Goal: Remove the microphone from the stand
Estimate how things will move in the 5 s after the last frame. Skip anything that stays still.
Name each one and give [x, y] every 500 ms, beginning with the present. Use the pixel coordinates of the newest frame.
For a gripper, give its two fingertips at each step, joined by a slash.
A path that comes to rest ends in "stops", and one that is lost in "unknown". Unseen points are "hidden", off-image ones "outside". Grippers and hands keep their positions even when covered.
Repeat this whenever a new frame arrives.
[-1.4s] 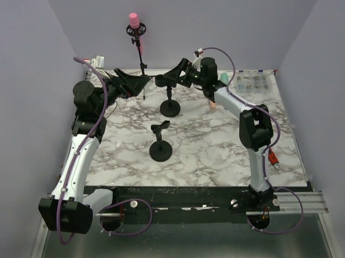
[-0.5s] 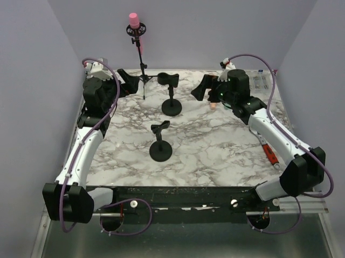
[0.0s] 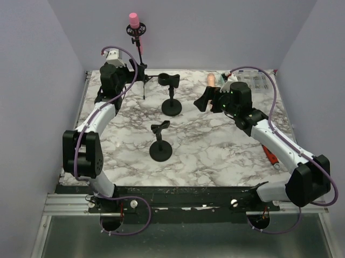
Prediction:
pink microphone: [137, 33] [135, 36] [133, 38] [129, 44] [127, 56] [127, 62] [127, 63] [127, 63] [126, 61] [124, 51] [110, 27]
black tripod stand with ring mount: [141, 60] [140, 62] [138, 64] [136, 70] [134, 82] [134, 88] stops
robot's left gripper: [126, 68]/[142, 66] [131, 48]/[144, 48] [137, 45]/[140, 45] [131, 57]/[135, 57] [131, 71]/[135, 71] [132, 77]/[135, 77] [118, 84]/[138, 83] [106, 49]/[129, 46] [113, 47]/[131, 45] [116, 47]/[125, 46] [100, 13]/[110, 13]

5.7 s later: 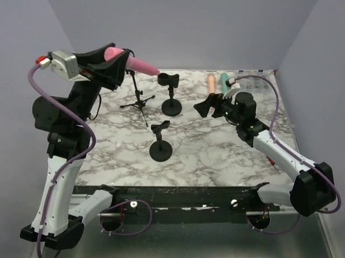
pink microphone: [131, 61] [160, 104] [170, 112] [177, 97] [209, 89] [195, 84] [196, 87] [196, 89] [195, 90] [193, 90] [191, 90]
robot's left gripper: [117, 44]/[127, 49] [153, 83]/[157, 88] [159, 93]/[162, 96] [145, 89]/[154, 94] [140, 90]/[147, 89] [139, 89]/[146, 88] [137, 89]/[143, 87] [137, 90]/[143, 88] [136, 90]/[143, 89] [129, 88]/[139, 88] [125, 84]/[142, 86]
robot's right gripper: [195, 105]/[209, 103] [179, 117]/[180, 104] [167, 121]/[167, 118] [176, 99]/[180, 97] [205, 90]/[211, 90] [193, 84]/[199, 84] [196, 90]/[201, 90] [194, 90]/[202, 91] [192, 81]/[206, 82] [191, 93]/[205, 95] [191, 112]/[201, 114]

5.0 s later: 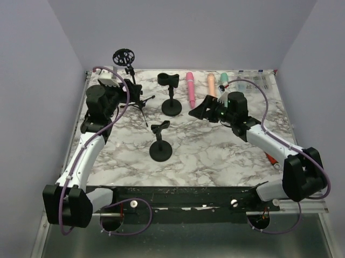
black tripod stand with ring mount: [135, 87] [135, 87] [135, 87] [140, 99] [142, 105] stops
robot's left gripper: [124, 83]/[141, 85] [132, 79]/[145, 79] [137, 76]/[138, 76] [141, 88]/[143, 88] [138, 97]/[151, 99] [126, 89]/[146, 92] [117, 94]/[138, 98] stops
robot's right gripper: [190, 112]/[201, 114] [198, 115]/[210, 115] [193, 116]/[204, 118] [179, 117]/[186, 125] [168, 112]/[173, 121] [156, 113]/[158, 124] [149, 113]/[150, 123] [149, 111]/[149, 118] [148, 111]/[148, 116] stops

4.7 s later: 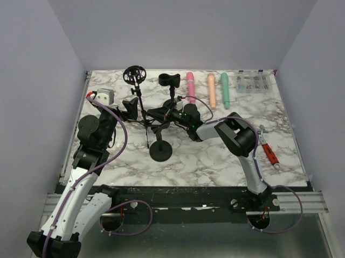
robot's right gripper: [148, 113]/[148, 114] [148, 112]/[148, 113] [150, 110]/[150, 110] [149, 108]/[154, 108] [145, 113]/[148, 119] [144, 112]/[145, 115] [146, 112]/[146, 113] [148, 111]/[149, 110] [149, 111]/[151, 109] [149, 110]/[152, 107] [153, 113]/[163, 104]

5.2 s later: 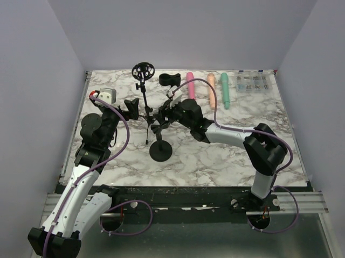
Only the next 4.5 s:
black tripod stand with ring mount: [146, 102] [146, 102] [146, 102] [146, 102] [146, 102] [148, 101] [149, 101] [148, 103] [148, 107] [147, 110]
robot's right gripper: [154, 114]/[165, 106] [151, 107]/[157, 111] [150, 107]/[152, 112] [150, 109]/[151, 110] [151, 108]/[153, 109] [154, 107]/[156, 107] [152, 107]/[155, 105] [147, 111]/[153, 106] [152, 106]/[163, 100] [179, 105]/[195, 101]

